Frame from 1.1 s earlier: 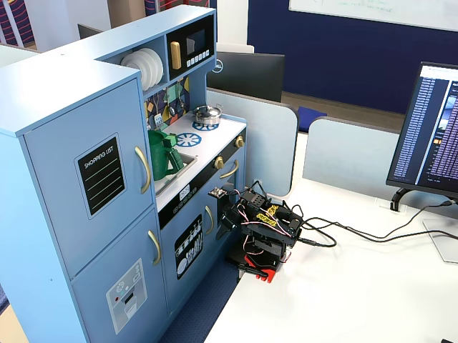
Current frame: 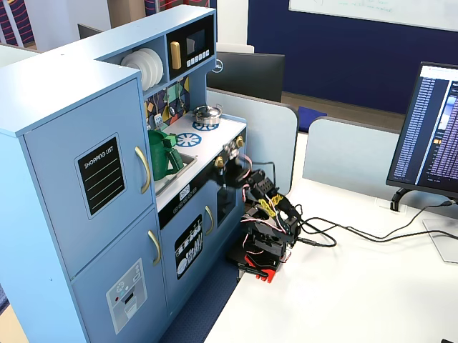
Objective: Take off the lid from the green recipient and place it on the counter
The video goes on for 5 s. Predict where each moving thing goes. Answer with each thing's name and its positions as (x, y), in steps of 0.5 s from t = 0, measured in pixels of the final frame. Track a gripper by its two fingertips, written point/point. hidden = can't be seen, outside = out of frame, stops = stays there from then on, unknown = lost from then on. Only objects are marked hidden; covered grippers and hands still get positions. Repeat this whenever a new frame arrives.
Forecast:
green lid: (156, 138) (156, 138) (156, 138) (156, 138) (156, 138) (156, 138) (156, 137) (164, 127) (180, 111) (194, 117) (197, 128)
black robot gripper: (208, 192)/(208, 177) (184, 164)/(200, 149) (174, 154)/(190, 140) (168, 153)/(183, 140) (163, 151)/(176, 137) (160, 146)/(171, 134) (162, 143)/(169, 133) (172, 133)/(179, 124) (188, 118)/(195, 109) (200, 123)/(205, 114) (202, 133)/(209, 125)

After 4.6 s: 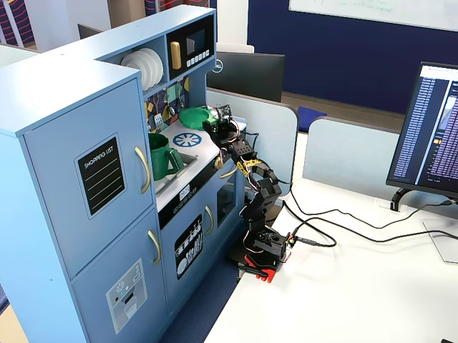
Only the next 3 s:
green lid: (197, 118) (197, 130) (197, 143) stops
black robot gripper: (203, 124)/(208, 115) (202, 135)/(210, 128) (202, 146)/(212, 141) (201, 154)/(213, 148) (202, 171)/(214, 166) (209, 221)/(211, 217) (216, 239)/(217, 237)

